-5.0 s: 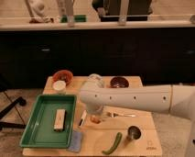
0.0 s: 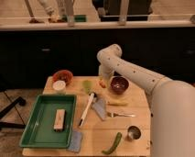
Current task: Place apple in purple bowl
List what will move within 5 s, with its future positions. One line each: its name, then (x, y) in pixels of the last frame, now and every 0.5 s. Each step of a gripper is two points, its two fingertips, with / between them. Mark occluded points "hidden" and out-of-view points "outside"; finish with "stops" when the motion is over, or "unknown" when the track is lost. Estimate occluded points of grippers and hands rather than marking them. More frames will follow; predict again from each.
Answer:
small red-orange apple: (103, 84) (104, 83) (105, 82) (107, 81) (108, 81) (107, 80) (107, 79) (107, 77) (108, 76) (110, 76) (114, 78)
purple bowl: (119, 85) (120, 85) (121, 85) (122, 85) stops
robot's right gripper: (103, 83)/(102, 82) (104, 82)/(103, 81) (105, 81)/(105, 80) (107, 80)/(106, 79) (108, 80)/(108, 79) (107, 80)/(107, 78) (107, 78)/(106, 77) (107, 77)/(106, 75) (108, 75)/(107, 74) (110, 75)/(109, 73) (115, 78)/(114, 76)

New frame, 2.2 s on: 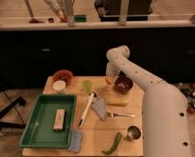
small red-orange apple: (108, 80) (107, 80) (107, 78) (107, 76) (109, 76) (112, 77) (115, 79) (117, 79) (118, 79) (119, 79) (120, 79)
robot's right gripper: (109, 80)/(108, 79) (107, 79)/(106, 78) (107, 78)/(106, 76) (108, 76)/(107, 74) (108, 75)/(108, 73) (112, 77)/(112, 75) (115, 78)/(114, 77) (117, 78)/(116, 77) (118, 79)/(117, 77) (120, 80)/(118, 77) (121, 83)/(118, 75)

